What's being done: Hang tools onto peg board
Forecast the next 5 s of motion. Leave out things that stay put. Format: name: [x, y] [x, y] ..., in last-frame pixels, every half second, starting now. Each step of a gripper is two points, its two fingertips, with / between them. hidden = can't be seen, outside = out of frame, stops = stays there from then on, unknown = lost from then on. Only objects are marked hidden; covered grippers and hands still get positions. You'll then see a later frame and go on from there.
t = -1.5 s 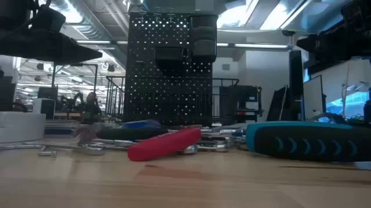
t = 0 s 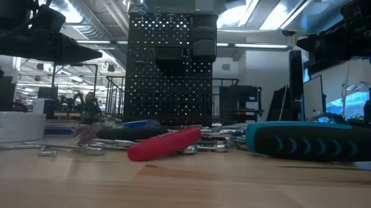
robot's left gripper: [101, 57]/[101, 57] [101, 57]/[101, 57] [101, 57]/[101, 57] [102, 53]/[102, 53] [102, 42]/[102, 42] [105, 31]/[104, 31] [144, 12]/[144, 12] [217, 68]/[217, 68] [252, 113]/[252, 113] [248, 133]/[248, 133] [253, 132]/[253, 132]
robot's right gripper: [298, 36]/[298, 36] [298, 36]/[298, 36] [298, 35]/[298, 35] [296, 34]/[295, 35] [295, 39]/[292, 49] [288, 38]/[283, 55] [281, 57]/[276, 67] [282, 78]/[286, 89] [291, 105]/[299, 114] [283, 118]/[294, 131] [277, 126]/[290, 139]

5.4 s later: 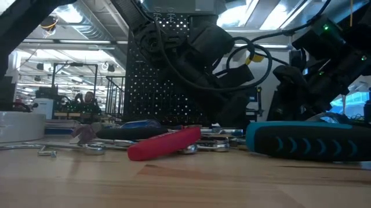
robot's left gripper: [252, 154]/[252, 154] [253, 150]/[253, 151] [256, 149]/[256, 150] [256, 150]/[256, 150] [258, 147]/[258, 147] [260, 130]/[260, 130] [241, 117]/[239, 121] [232, 131]/[231, 134] [235, 137]/[233, 139] [233, 137]/[233, 137] [235, 117]/[235, 117]
robot's right gripper: [273, 129]/[286, 141] [265, 119]/[276, 134] [265, 115]/[272, 128] [259, 106]/[264, 118] [268, 114]/[272, 125] [273, 121]/[278, 131] [276, 122]/[279, 132] [276, 123]/[279, 132] [275, 123]/[278, 132] [276, 119]/[277, 129] [279, 96]/[280, 108]

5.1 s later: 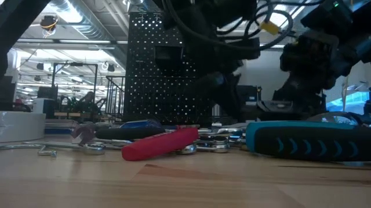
black hex key set: [270, 110] [269, 83] [270, 78] [269, 78] [255, 66] [243, 46] [234, 22] [229, 3] [234, 5] [232, 4] [233, 9]
robot's left gripper: [235, 112]/[235, 112] [233, 82]/[233, 82] [233, 71]/[233, 72] [232, 70]/[232, 70] [227, 72]/[227, 72] [197, 30]/[197, 30] outside outside outside outside outside
robot's right gripper: [279, 89]/[280, 101] [284, 56]/[281, 73] [276, 56]/[275, 79] [270, 36]/[266, 59] [273, 12]/[263, 33] outside/[274, 4] outside outside outside outside outside

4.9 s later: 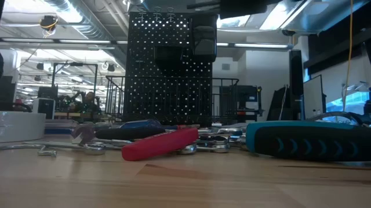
black hex key set: [235, 5] [228, 25] [219, 47] [214, 67] [213, 80] [213, 94] [212, 102] stops
robot's left gripper: outside outside outside [114, 23]/[113, 22] [125, 41]/[126, 40] [129, 59]/[131, 58] [129, 60]/[131, 59] [130, 51]/[131, 48] [119, 44]/[114, 33] [123, 97]/[116, 93] [121, 101]/[115, 97]
robot's right gripper: outside [235, 3]/[236, 4] [226, 34]/[226, 35] [213, 58]/[214, 59] [212, 68]/[213, 69] [211, 70]/[212, 71] [211, 65]/[214, 67] [223, 22]/[223, 30] outside/[265, 17] [313, 34]/[292, 51] [341, 57]/[311, 82]

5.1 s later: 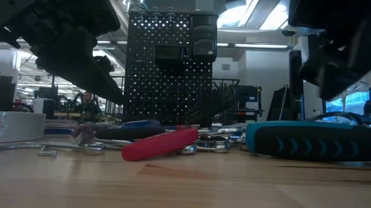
blue and black screwdriver: [325, 142] [325, 142] [325, 142] [325, 141] [323, 133] [333, 76] [328, 9] [276, 14] [235, 15] [194, 16] [189, 18]
robot's left gripper: [121, 101]/[115, 97] [117, 92]/[107, 83] [117, 92]/[107, 84] [117, 92]/[107, 84] [117, 92]/[107, 84] [118, 90]/[108, 81] [148, 13]/outside outside outside outside outside
robot's right gripper: [364, 55]/[329, 86] outside outside outside outside outside/[370, 60] outside outside outside outside outside

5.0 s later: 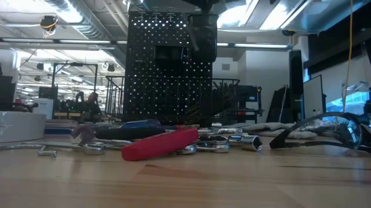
blue and black screwdriver: [189, 18] hidden [141, 2] [145, 3] [145, 4] [143, 5] [140, 7] [140, 9] [140, 11] stops
robot's left gripper: outside outside outside outside outside outside outside [150, 3]/[153, 0] [147, 6]/[152, 3] outside outside

